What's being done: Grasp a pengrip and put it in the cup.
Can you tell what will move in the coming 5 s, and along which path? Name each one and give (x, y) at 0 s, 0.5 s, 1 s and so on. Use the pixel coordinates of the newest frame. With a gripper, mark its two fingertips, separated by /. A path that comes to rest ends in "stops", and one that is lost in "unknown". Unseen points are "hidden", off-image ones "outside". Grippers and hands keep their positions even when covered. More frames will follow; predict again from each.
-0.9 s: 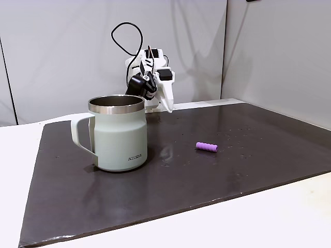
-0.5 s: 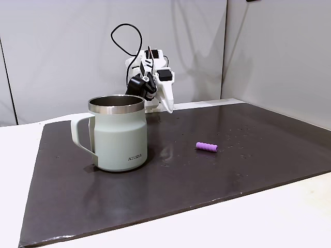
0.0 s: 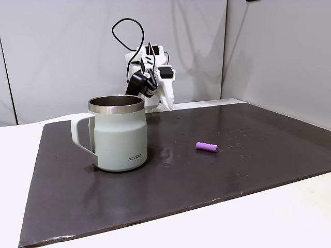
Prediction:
purple pen grip: (206, 147) (206, 147) (206, 147) (206, 147) (206, 147) (206, 147) (201, 129) (195, 107) (175, 74) (119, 64) (115, 69)
white robot gripper: (171, 110)/(170, 109) (171, 107)/(170, 105) (178, 117)/(177, 115) (187, 126)/(186, 123) (197, 136)/(195, 132) (206, 145)/(205, 141) (202, 130)/(201, 126) (195, 108)/(194, 105) (174, 75)/(175, 74) (118, 65)/(120, 65) (112, 64)/(116, 70)

